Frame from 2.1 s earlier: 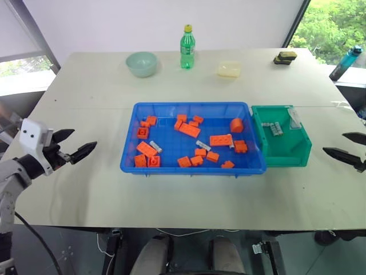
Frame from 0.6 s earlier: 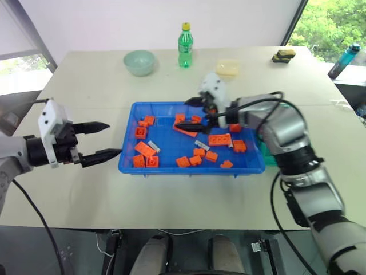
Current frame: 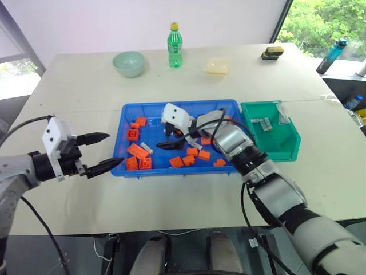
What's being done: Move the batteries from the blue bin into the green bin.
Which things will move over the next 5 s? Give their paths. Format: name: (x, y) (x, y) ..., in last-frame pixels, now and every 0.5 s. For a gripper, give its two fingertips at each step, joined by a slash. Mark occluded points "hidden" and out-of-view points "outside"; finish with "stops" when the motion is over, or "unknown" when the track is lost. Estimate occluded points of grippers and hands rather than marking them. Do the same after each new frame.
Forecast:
grey battery: (147, 148) (147, 148) (147, 147) (148, 147) (198, 133) (272, 116) hidden hidden hidden hidden hidden
grey battery: (195, 145) (195, 145) hidden hidden hidden (197, 144) (197, 144) (196, 144) (196, 144) (196, 144) (198, 136)
long orange brick: (212, 139) hidden hidden hidden hidden (215, 138) (215, 138) (214, 138) (214, 138) hidden (219, 140)
left gripper: (110, 135)/(125, 159) (113, 135)/(128, 156) (118, 133)/(133, 154) (124, 133)/(137, 153) (136, 128)/(148, 150) (153, 124)/(161, 148) (156, 124)/(163, 148) (157, 125)/(165, 149) (158, 125)/(166, 149) (159, 122)/(167, 146) (161, 123)/(169, 147)
right gripper: (164, 129)/(156, 145) (160, 140)/(152, 154) (158, 143)/(153, 153) (155, 145)/(153, 151) (204, 134)/(201, 139) (278, 120)/(272, 125) (251, 123)/(242, 131) (218, 125)/(212, 135) (192, 129)/(187, 140) (194, 135)/(187, 145) (197, 132)/(192, 138)

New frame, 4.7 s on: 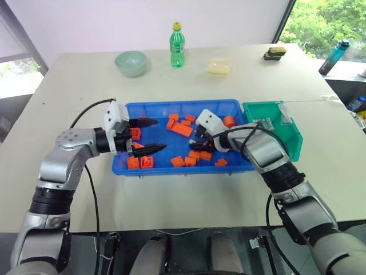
grey battery: (196, 144) (200, 131) (229, 134) (259, 137) (271, 138) (271, 138) hidden hidden hidden (270, 137) (270, 137)
grey battery: hidden hidden hidden (228, 139) hidden hidden (224, 139) (225, 138) (226, 138) (222, 139) (212, 143)
long orange brick: hidden (219, 140) (220, 140) (222, 139) (222, 139) (217, 139) (188, 136) (182, 140) (175, 143) (171, 146) (172, 146)
left gripper: (159, 121)/(168, 145) (162, 124)/(170, 148) (164, 125)/(171, 149) (165, 125)/(172, 150) (163, 125)/(170, 150) (160, 124)/(168, 148) (162, 121)/(170, 146) (166, 121)/(174, 146) stops
right gripper: (195, 137)/(189, 146) (198, 128)/(194, 132) (209, 120)/(204, 133) (219, 113)/(215, 134) (220, 119)/(219, 142) (210, 131)/(213, 148) (185, 130)/(186, 143) (198, 130)/(196, 143) (210, 130)/(206, 143) (216, 131)/(212, 143) (213, 137)/(208, 144)

